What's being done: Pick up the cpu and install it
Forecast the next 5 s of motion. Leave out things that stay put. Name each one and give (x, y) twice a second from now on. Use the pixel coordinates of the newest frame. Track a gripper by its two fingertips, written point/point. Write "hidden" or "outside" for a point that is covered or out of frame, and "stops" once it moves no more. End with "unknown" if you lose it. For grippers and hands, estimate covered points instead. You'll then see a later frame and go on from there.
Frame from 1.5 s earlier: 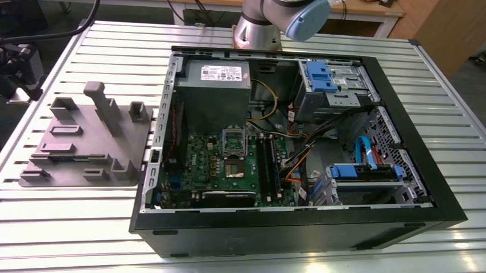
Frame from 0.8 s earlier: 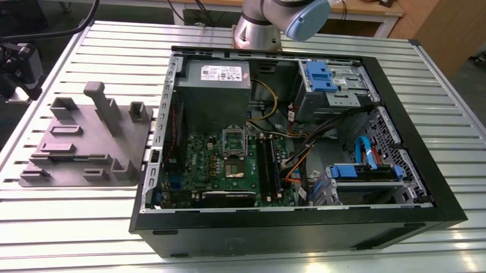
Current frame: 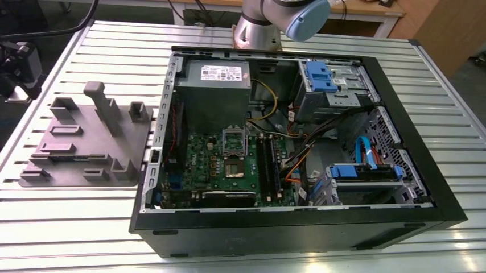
silver square CPU chip: (17, 95) (17, 94) (16, 93) (15, 92) (14, 92) (14, 91) (13, 91) (11, 89) (9, 87) (7, 84) (6, 83)
gripper: (39, 102)/(16, 102) (38, 102)/(15, 101) (38, 101)/(15, 100) (37, 101)/(14, 100) (36, 100)/(13, 99) (36, 100)/(13, 99) (36, 99)/(13, 98) (34, 97)/(11, 96) (31, 94)/(7, 93) stops

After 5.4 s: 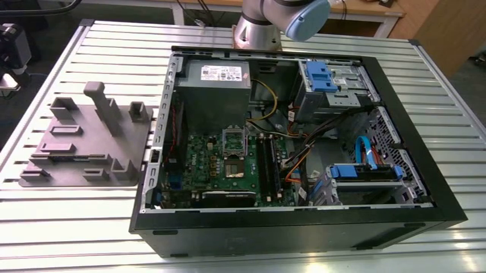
silver square CPU chip: (6, 83) (4, 79) (3, 76) (1, 72) hidden hidden hidden hidden hidden hidden hidden
gripper: (29, 91)/(5, 90) (26, 88)/(2, 87) (22, 84)/outside (19, 79)/outside (18, 79)/outside (18, 78)/outside (15, 75)/outside (12, 72)/outside (9, 68)/outside stops

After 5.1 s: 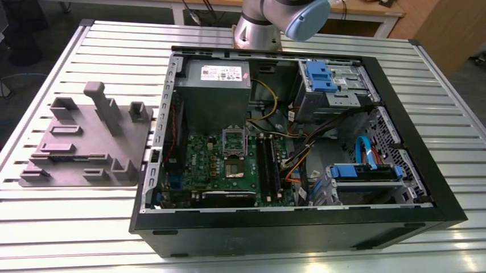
gripper: (8, 66)/outside (13, 66)/outside (13, 66)/outside (12, 65)/outside (13, 65)/outside (14, 65)/outside (15, 65)/outside stops

